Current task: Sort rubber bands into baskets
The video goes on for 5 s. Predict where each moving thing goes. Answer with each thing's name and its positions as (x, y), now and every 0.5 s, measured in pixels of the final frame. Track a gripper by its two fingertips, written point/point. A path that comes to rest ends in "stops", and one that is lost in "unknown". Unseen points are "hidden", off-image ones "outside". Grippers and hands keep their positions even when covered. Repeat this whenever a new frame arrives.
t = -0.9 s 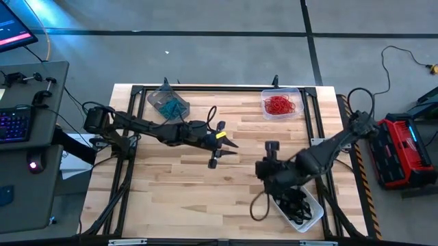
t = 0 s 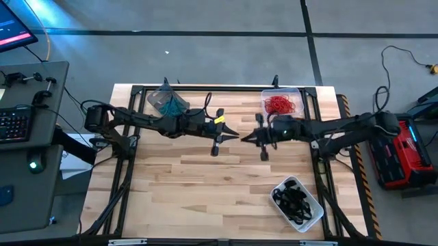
robot's left gripper: (239, 135)/(239, 137) (238, 131)/(238, 131) (226, 124)/(226, 124) (198, 122)/(198, 122) (180, 128)/(180, 128) (171, 125)/(171, 125) stops
robot's right gripper: (241, 141)/(241, 141) (253, 127)/(253, 127) (263, 126)/(263, 126) (271, 126)/(271, 126) (277, 125)/(277, 125) stops

